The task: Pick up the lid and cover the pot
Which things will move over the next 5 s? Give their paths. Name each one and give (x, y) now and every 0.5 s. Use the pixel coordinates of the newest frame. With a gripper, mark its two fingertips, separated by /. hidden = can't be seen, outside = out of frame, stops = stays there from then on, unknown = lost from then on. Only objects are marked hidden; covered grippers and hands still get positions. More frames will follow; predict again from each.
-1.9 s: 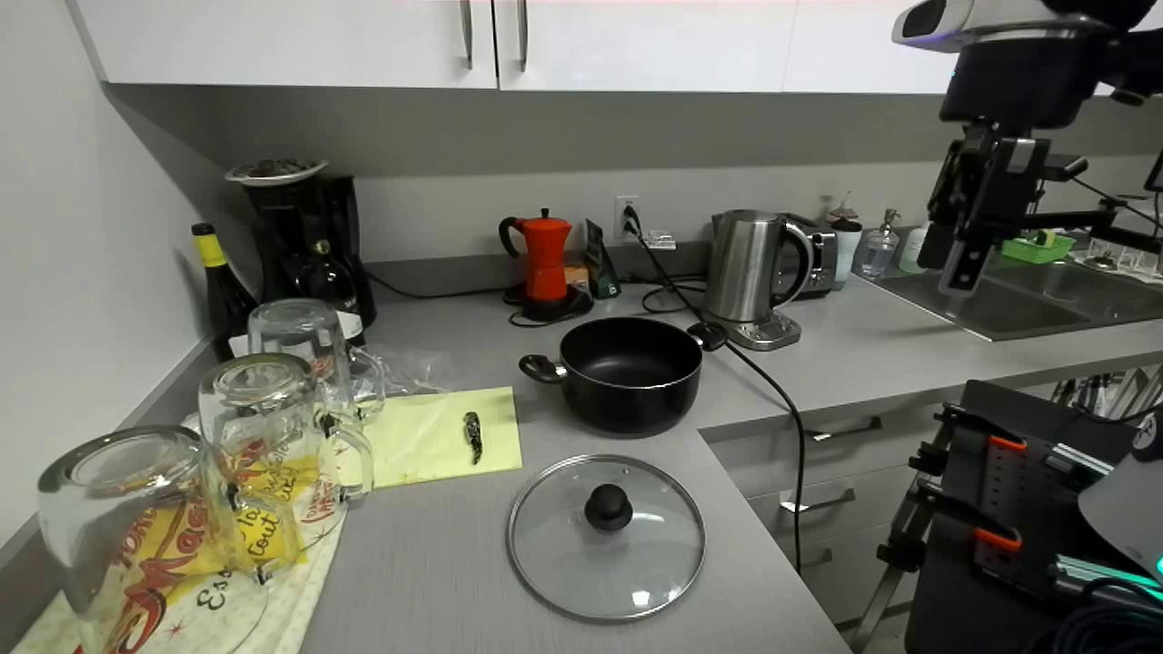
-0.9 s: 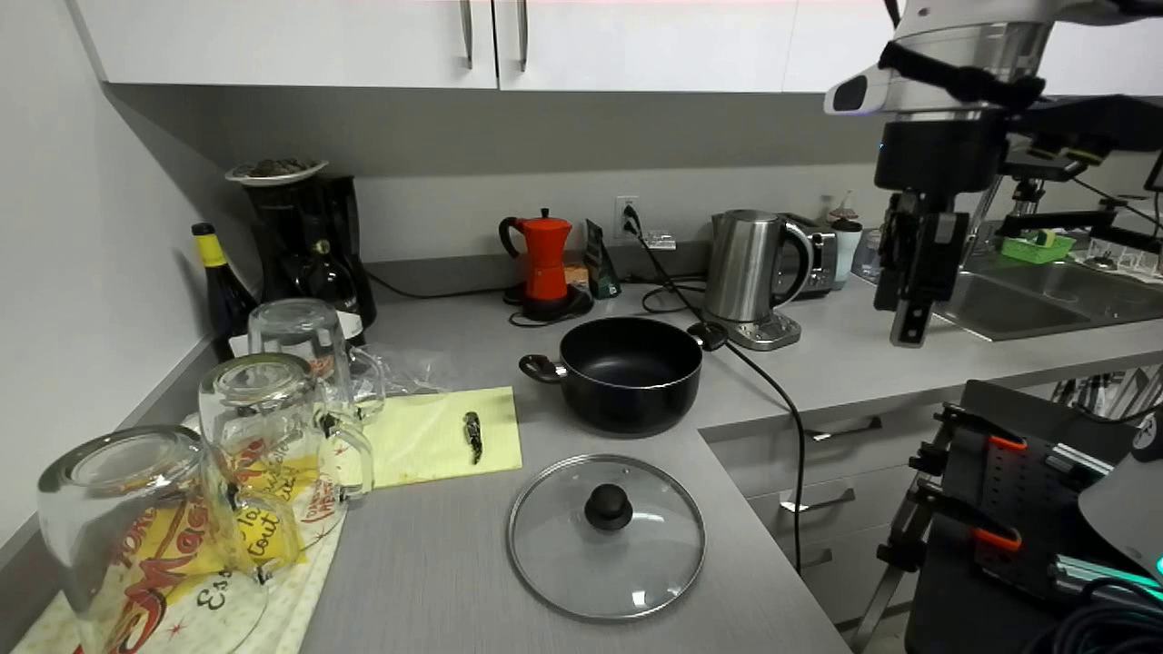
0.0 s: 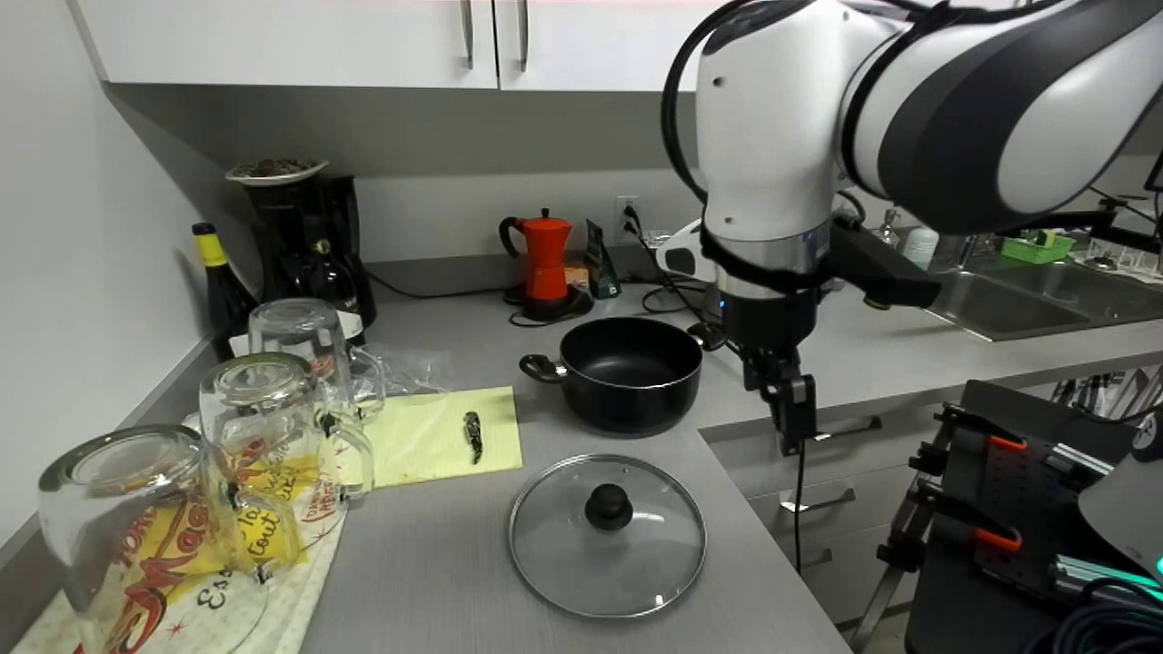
glass lid with black knob: (607, 532) (607, 532) (607, 532) (607, 532) (607, 532) (608, 534) (611, 540) (612, 545) (616, 489) (621, 430) (625, 371)
gripper: (752, 388)/(782, 449) (674, 426)/(708, 487) (626, 451)/(661, 506) (613, 474)/(649, 525) (602, 483)/(639, 531) (601, 483)/(637, 529) (608, 492)/(632, 523) (609, 497)/(629, 521) (615, 506)/(638, 535) (627, 436)/(649, 465) (632, 334)/(643, 358)

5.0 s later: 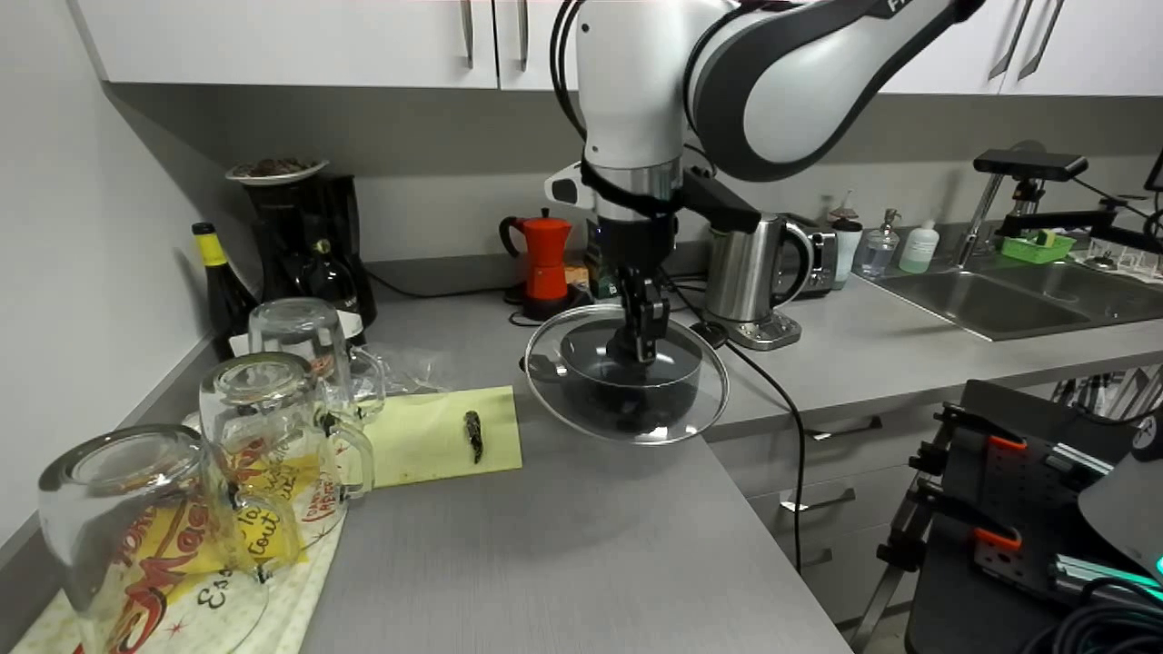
glass lid with black knob: (625, 371) (640, 332) (649, 314) (644, 333) (638, 345) stops
gripper: (632, 334)/(643, 358) (650, 292)/(652, 309) (660, 283)/(657, 296) (657, 310)/(652, 322) (650, 317)/(645, 329) (649, 319)/(643, 330) (645, 320)/(638, 331) stops

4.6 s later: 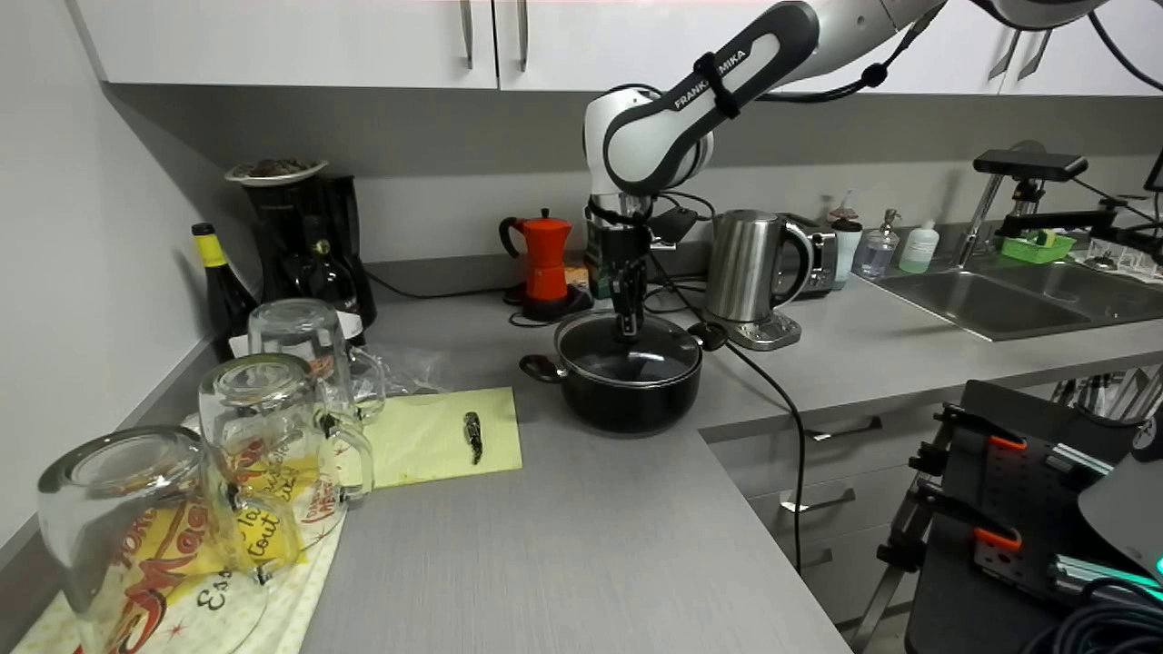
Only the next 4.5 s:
glass lid with black knob: (629, 347) (636, 349) (642, 350) (647, 352) (650, 353) stops
black pot with two handles: (629, 374) (635, 376) (641, 378) (645, 379) (648, 381) stops
gripper: (639, 322)/(632, 333) (640, 324)/(633, 335) (651, 325)/(644, 336) (659, 327)/(653, 338) (661, 327)/(654, 339) stops

